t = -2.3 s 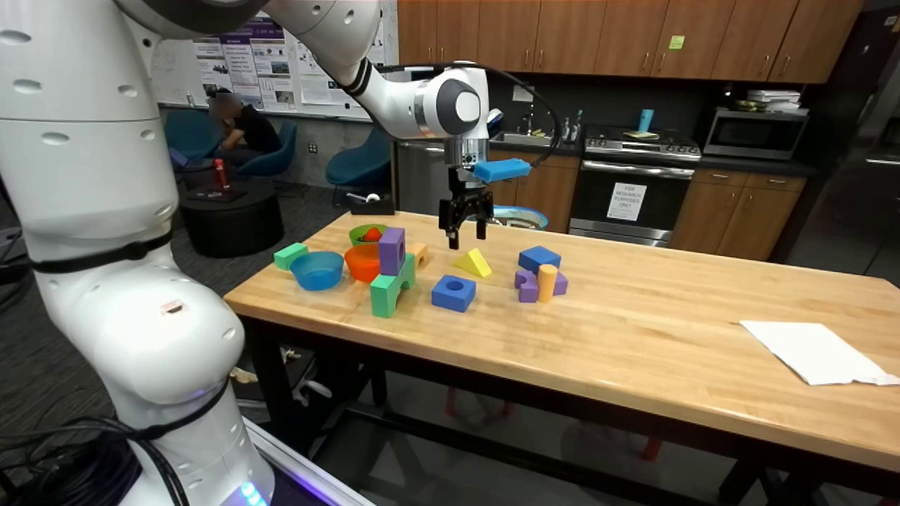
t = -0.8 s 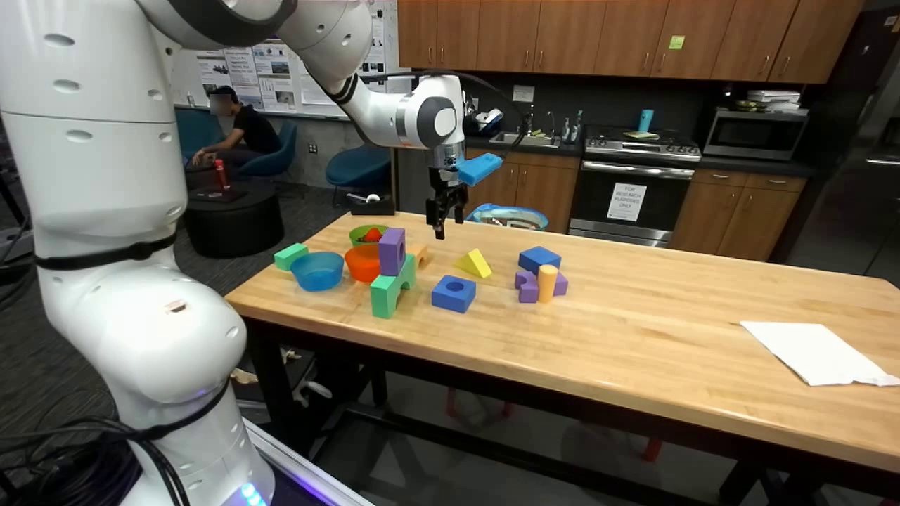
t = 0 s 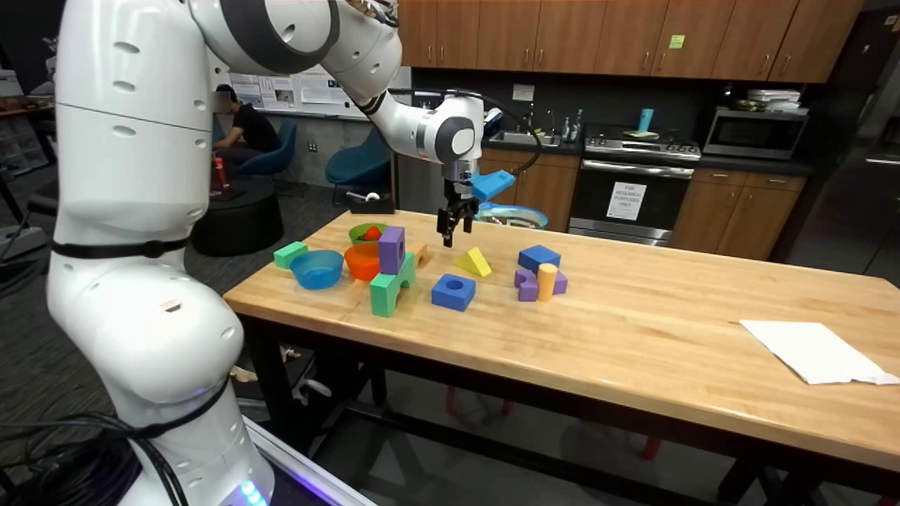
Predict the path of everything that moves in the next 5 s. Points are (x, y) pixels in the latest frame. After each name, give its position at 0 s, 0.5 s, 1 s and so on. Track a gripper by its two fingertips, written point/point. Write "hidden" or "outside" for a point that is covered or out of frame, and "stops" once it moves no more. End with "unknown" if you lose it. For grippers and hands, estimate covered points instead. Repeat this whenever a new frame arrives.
yellow triangular block: (474, 263) (474, 263) (474, 263) (474, 263) (474, 263) (474, 263) (474, 261) (474, 258) (468, 238) (471, 224) (475, 227)
gripper: (466, 234)/(448, 247) (470, 239)/(452, 252) (472, 241)/(454, 254) (474, 243)/(456, 256) (474, 243)/(456, 256) (477, 250)/(459, 262) (475, 257)/(466, 263) (474, 253)/(466, 258) (468, 233)/(458, 238) (469, 218)/(458, 224) (488, 222)/(476, 228)

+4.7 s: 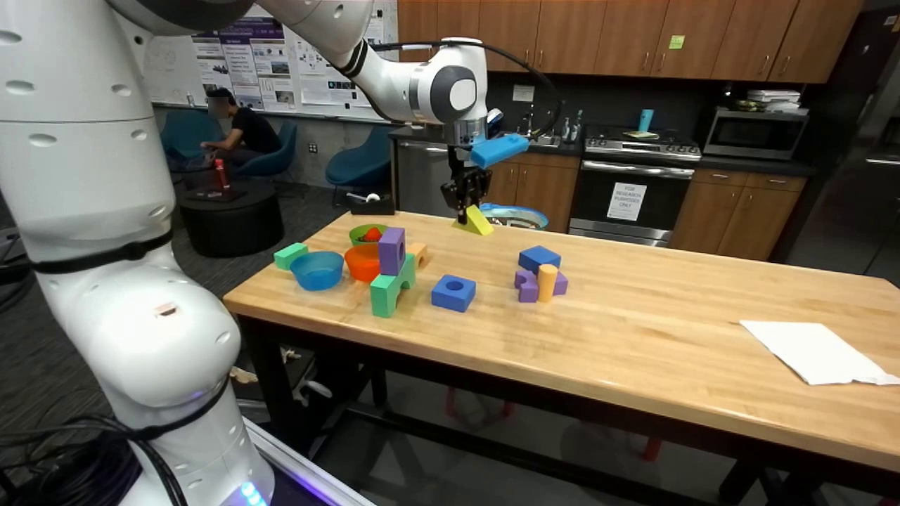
yellow triangular block: (474, 221) (475, 229) (476, 238) (461, 236) (434, 226) (411, 218) (404, 219) (394, 222) (384, 225) (379, 224) (377, 221)
gripper: (474, 217)/(463, 223) (493, 225)/(480, 232) (487, 232)/(473, 239) (453, 241)/(437, 247) (434, 218)/(416, 222) (419, 214)/(401, 217) (415, 214)/(397, 218) (405, 216)/(387, 220) (395, 222)/(377, 225) (390, 217)/(372, 221) (390, 215)/(372, 219)

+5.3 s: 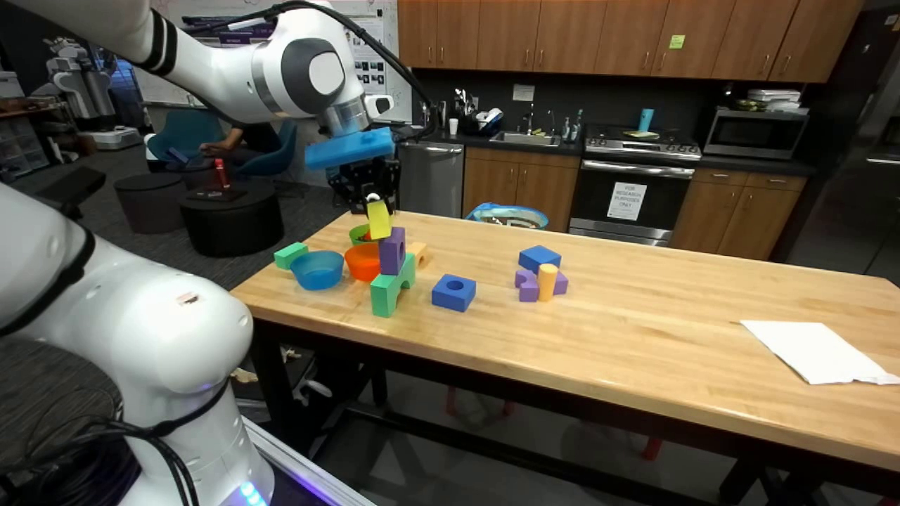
gripper: (390, 214)/(372, 218) (393, 212)/(375, 216) (396, 215)/(378, 218) (396, 214)/(378, 217) (400, 215)/(382, 217) (402, 218)/(384, 220) (403, 222)/(383, 224) (414, 215)/(374, 219) (414, 207)/(373, 213) (412, 188)/(370, 199) (420, 184)/(381, 202)

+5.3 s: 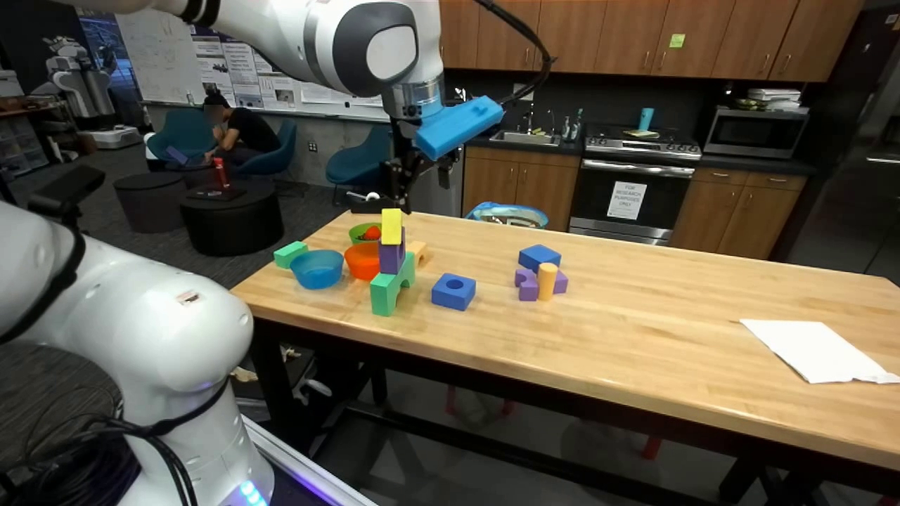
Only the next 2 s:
gripper: (444, 191)/(410, 215) (485, 206)/(461, 237) (496, 218)/(484, 249) (511, 221)/(508, 253) (513, 223)/(511, 254)

